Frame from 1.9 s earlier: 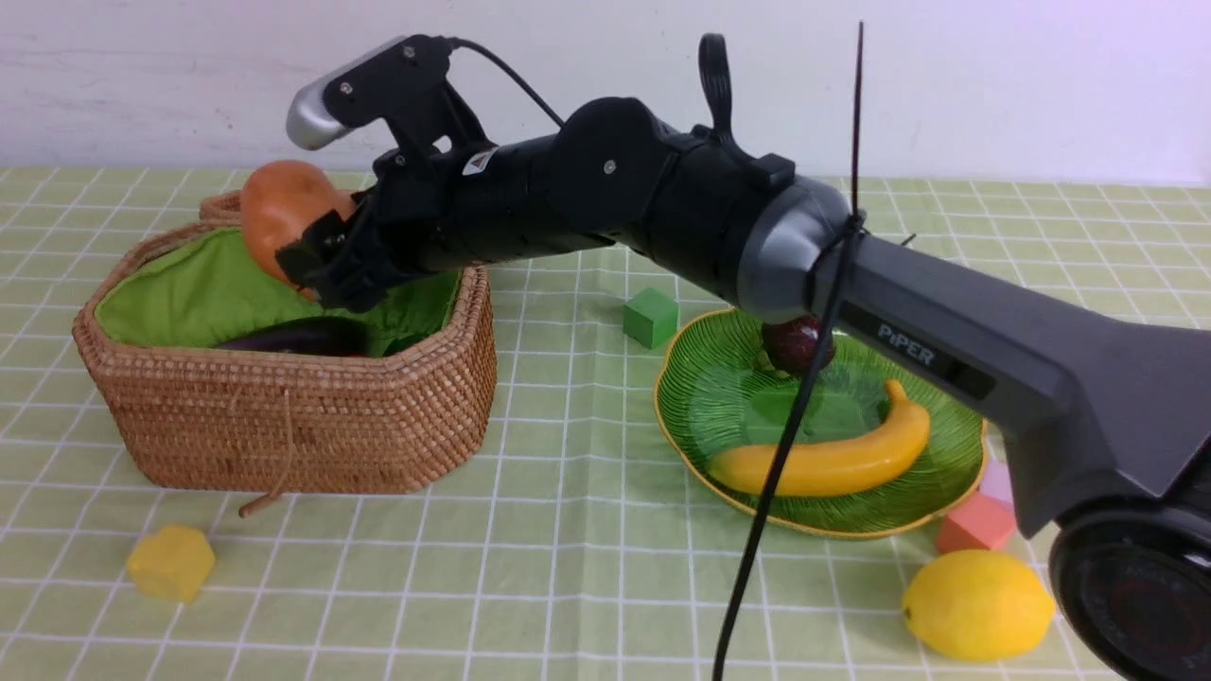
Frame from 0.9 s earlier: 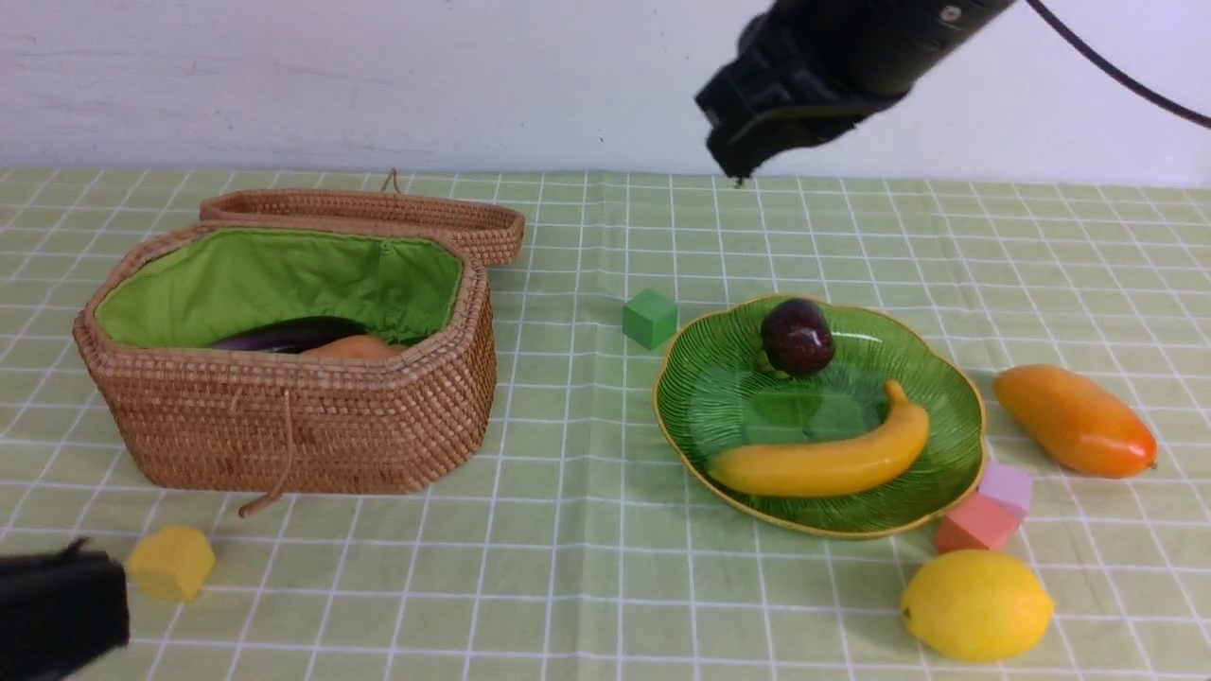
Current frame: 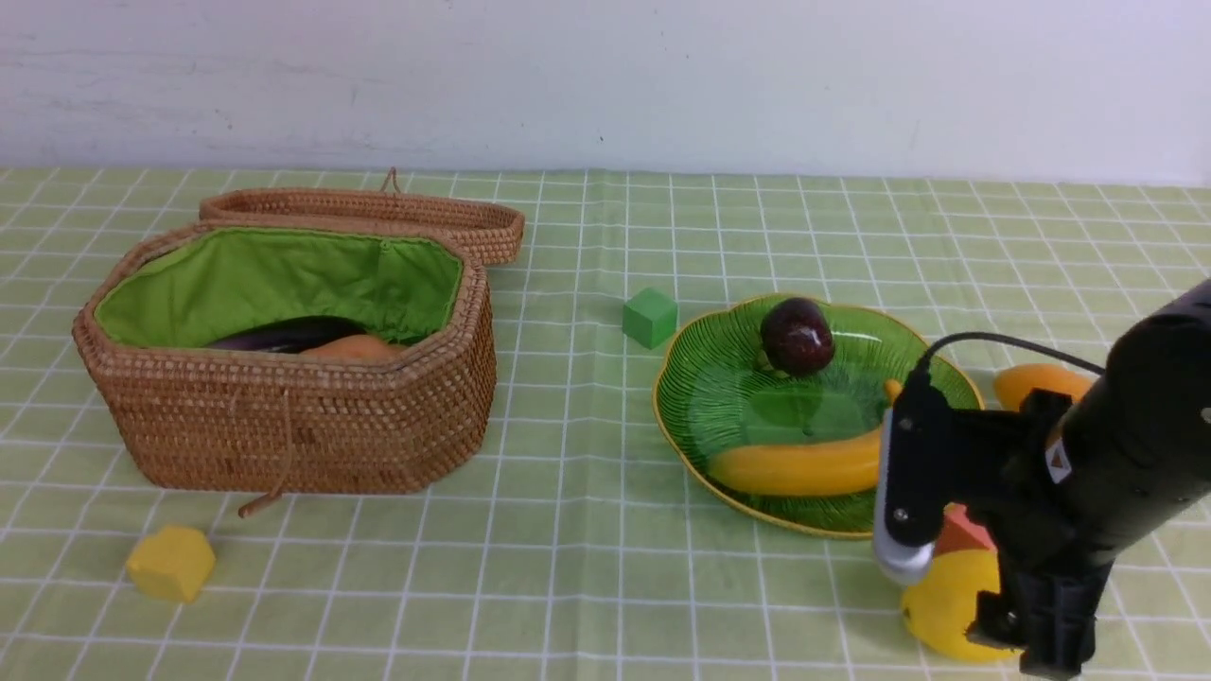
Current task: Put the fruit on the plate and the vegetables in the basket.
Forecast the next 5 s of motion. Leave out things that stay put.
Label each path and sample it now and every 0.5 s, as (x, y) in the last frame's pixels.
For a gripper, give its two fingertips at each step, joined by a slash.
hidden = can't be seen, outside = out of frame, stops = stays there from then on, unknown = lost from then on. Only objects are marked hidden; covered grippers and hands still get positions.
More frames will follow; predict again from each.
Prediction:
yellow lemon: (976, 605) (976, 605) (981, 572) (915, 492) (774, 375) (756, 395) (749, 403) stops
robot's left gripper: outside outside outside (161, 631)/(166, 647) (141, 518)/(148, 535) (141, 523)/(149, 542) (156, 615)/(163, 636) (155, 594)/(163, 615) stops
robot's right gripper: (985, 636)/(980, 518) (979, 656)/(959, 556) (972, 674)/(968, 578) (862, 438)/(929, 377) (736, 397)/(803, 349) (787, 354)/(852, 310) (1098, 352)/(1172, 327) (1057, 427)/(1146, 396) (1034, 455)/(1110, 430) (1022, 454)/(1101, 437) (1031, 472)/(1114, 460)

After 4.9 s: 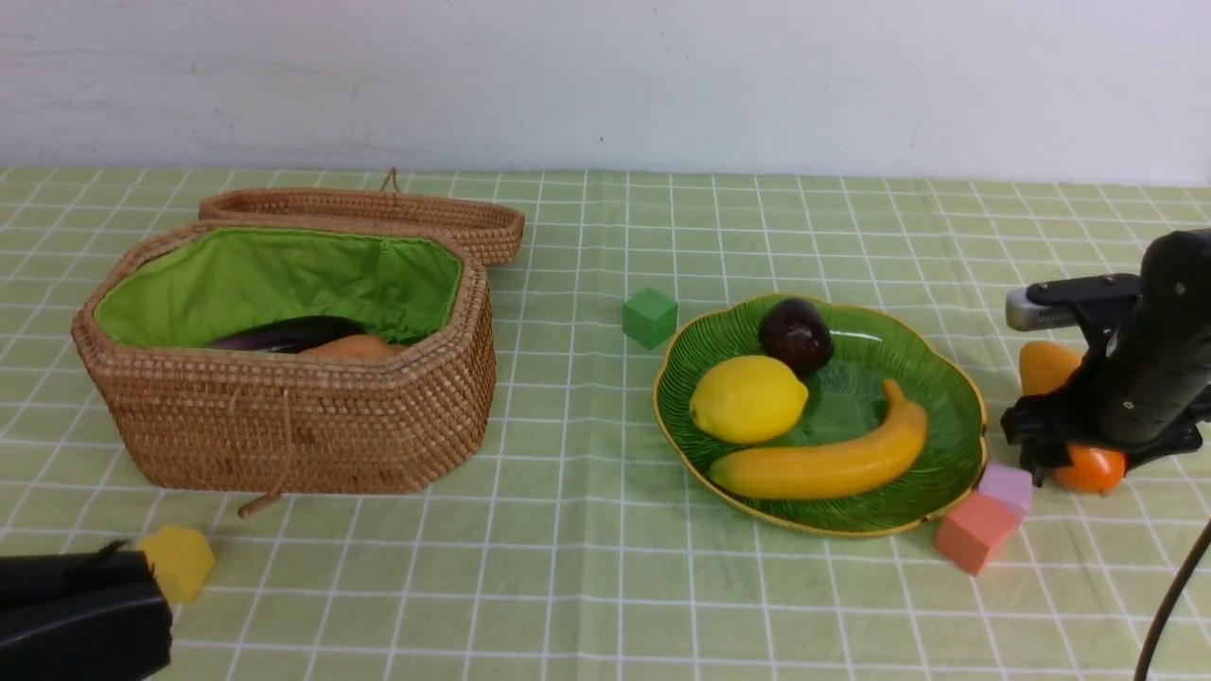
yellow lemon: (747, 401) (745, 397) (745, 397) (745, 397) (745, 397) (745, 397) (745, 397) (745, 397) (727, 401) stops
orange mango: (1073, 416) (1075, 409) (1079, 433) (1062, 429) (1052, 429) (1065, 439) (1088, 348) (912, 373) (857, 401) (845, 397) (840, 395)
robot's left gripper: (156, 598)/(163, 619) (155, 598)/(163, 621) (155, 596)/(163, 620) (152, 562)/(160, 586) (150, 556)/(159, 581) (150, 556)/(159, 581) (147, 547)/(157, 575) (147, 547)/(157, 576) (146, 549)/(157, 578) (105, 654)/(105, 654) outside
robot's right gripper: (1028, 471)/(1110, 459) (1041, 443)/(1124, 434) (1041, 474)/(1133, 472) (1039, 387)/(1131, 390) (993, 400)/(1075, 406) (998, 419)/(1073, 423) (1011, 322)/(1091, 328) (833, 346)/(905, 342) (855, 297)/(930, 290) (1168, 300)/(1168, 300) outside

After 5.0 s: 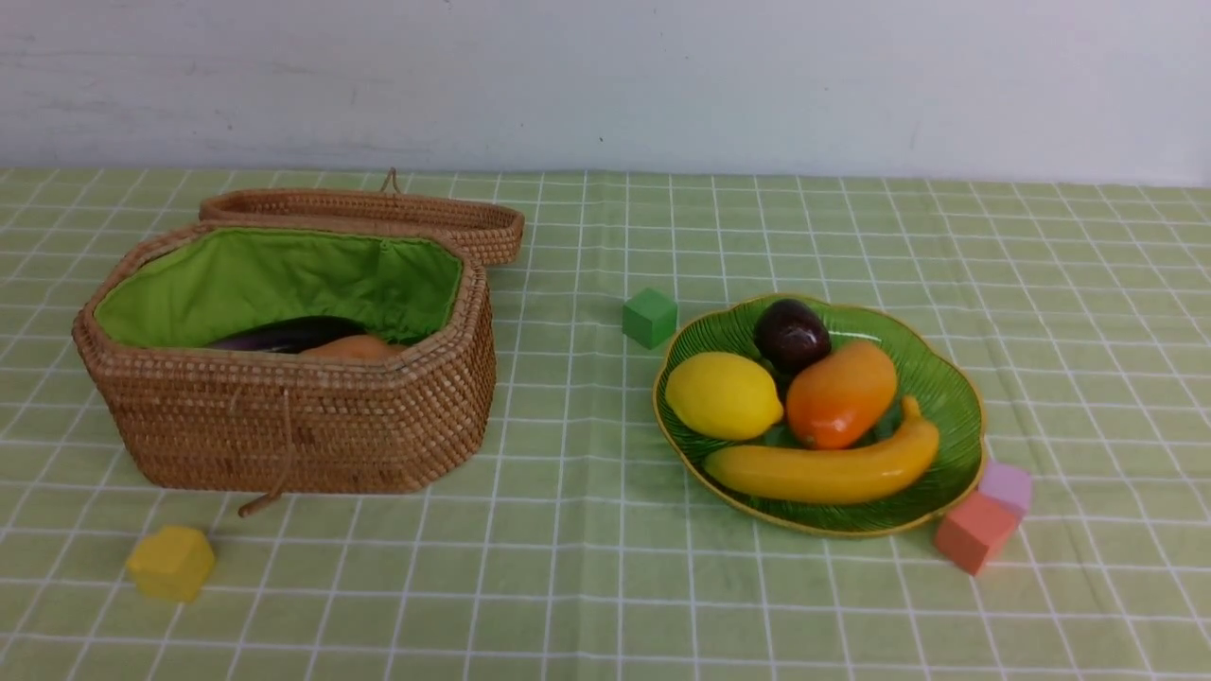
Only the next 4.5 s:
robot's left gripper: outside outside outside outside outside outside (57, 668)/(57, 668) outside stops

